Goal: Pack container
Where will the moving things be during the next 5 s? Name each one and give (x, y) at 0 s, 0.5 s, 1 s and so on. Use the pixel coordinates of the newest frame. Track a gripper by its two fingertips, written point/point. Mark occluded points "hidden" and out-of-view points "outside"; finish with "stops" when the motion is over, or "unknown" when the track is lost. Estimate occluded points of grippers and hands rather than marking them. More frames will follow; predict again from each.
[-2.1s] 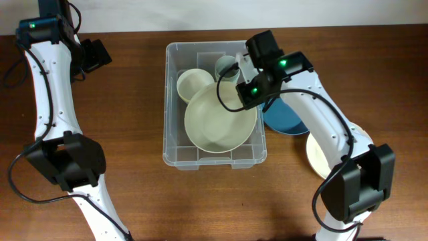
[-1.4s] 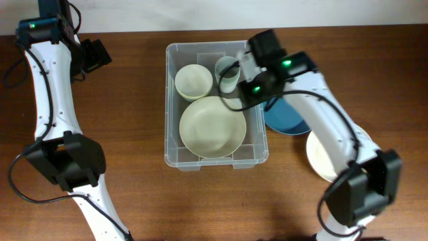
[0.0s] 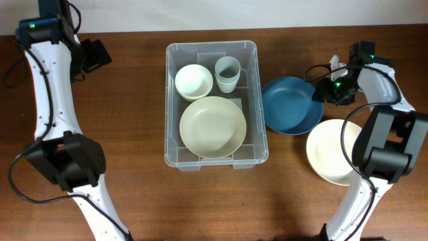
large blue bowl: (292, 106) (300, 97) (309, 89) (323, 72) (330, 53) (295, 48) (244, 57) (236, 53) (228, 50) (221, 55) (216, 94)
robot's right gripper: (313, 98)/(326, 100) (311, 96)/(317, 97) (324, 91)/(324, 91) (353, 83)/(353, 83) (351, 46)/(351, 46) (316, 14)/(316, 14) (244, 30)/(244, 30) (226, 36)/(226, 36) (248, 25)/(248, 25) (240, 62)/(240, 62) (246, 86)/(246, 86)

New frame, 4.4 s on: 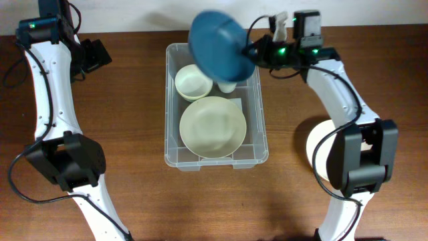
large blue bowl: (222, 47) (217, 86) (213, 110) (213, 121) (213, 126) stops
large cream bowl: (341, 152) (341, 152) (341, 152) (341, 152) (341, 152) (341, 152) (340, 148) (338, 138) (336, 129) stops
robot's right gripper: (242, 53)/(242, 53) (245, 81)/(245, 81) (239, 96)/(239, 96) (231, 99)/(246, 95) (302, 113)/(309, 114) (335, 136)/(335, 136) (331, 137)/(331, 137) (329, 120)/(329, 120) (330, 94)/(330, 94) (373, 99)/(383, 107) (357, 125)/(375, 138)

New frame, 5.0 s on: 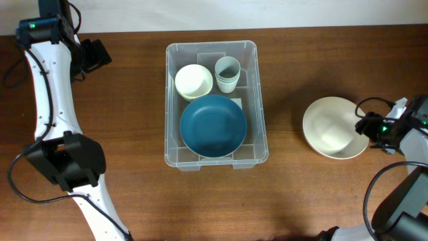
large cream bowl: (336, 128) (336, 128) (333, 123) (330, 118) (339, 65) (269, 61) (235, 96) (208, 124) (211, 125) stops
robot's right gripper: (357, 125)/(375, 138) (355, 130)/(368, 138) (355, 131)/(365, 137) (354, 124)/(354, 124) (354, 64)/(354, 64) (279, 55)/(279, 55) (227, 99)/(228, 99) (232, 106)/(236, 104) (227, 92)/(255, 83) (297, 50)/(332, 54) (312, 49)/(347, 56)

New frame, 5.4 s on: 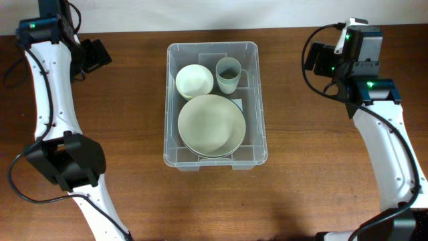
robot's left gripper: (75, 80)/(106, 64) (75, 80)/(106, 64) (75, 80)/(106, 64) (75, 81)/(106, 64) (75, 81)/(106, 64) (75, 81)/(106, 64) (69, 88)/(102, 72) outside/(44, 152) (51, 207)/(90, 179) (90, 152)/(121, 141) (100, 151)/(138, 150)
robot's right gripper: (312, 49)/(347, 56) outside (387, 143)/outside (313, 139)/(350, 139) (307, 146)/(341, 147) stops

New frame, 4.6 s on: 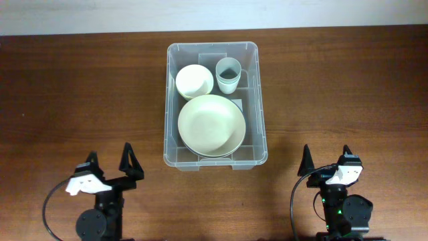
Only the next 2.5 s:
robot's left gripper: (94, 152)/(127, 144) (101, 152)/(140, 151) stops

